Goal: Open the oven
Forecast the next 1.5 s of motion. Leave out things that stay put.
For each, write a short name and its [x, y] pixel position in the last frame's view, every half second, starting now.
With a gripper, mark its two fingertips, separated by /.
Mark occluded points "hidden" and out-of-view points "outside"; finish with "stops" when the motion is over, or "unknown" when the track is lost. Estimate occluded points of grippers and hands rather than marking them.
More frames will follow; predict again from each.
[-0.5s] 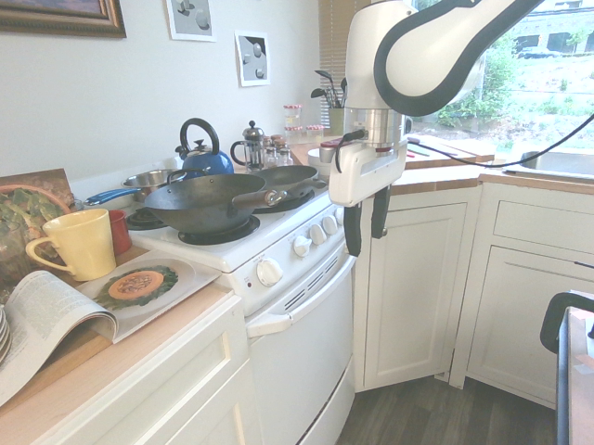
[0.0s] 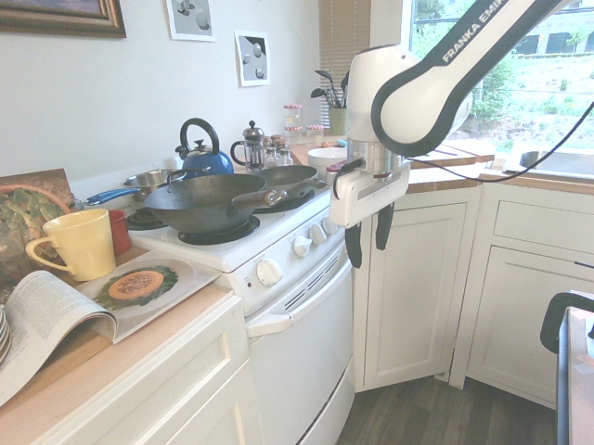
white gripper with black fingers: [357, 268]/[381, 249] [329, 291]/[353, 274] [315, 297]/[337, 281] [304, 302]/[325, 286]

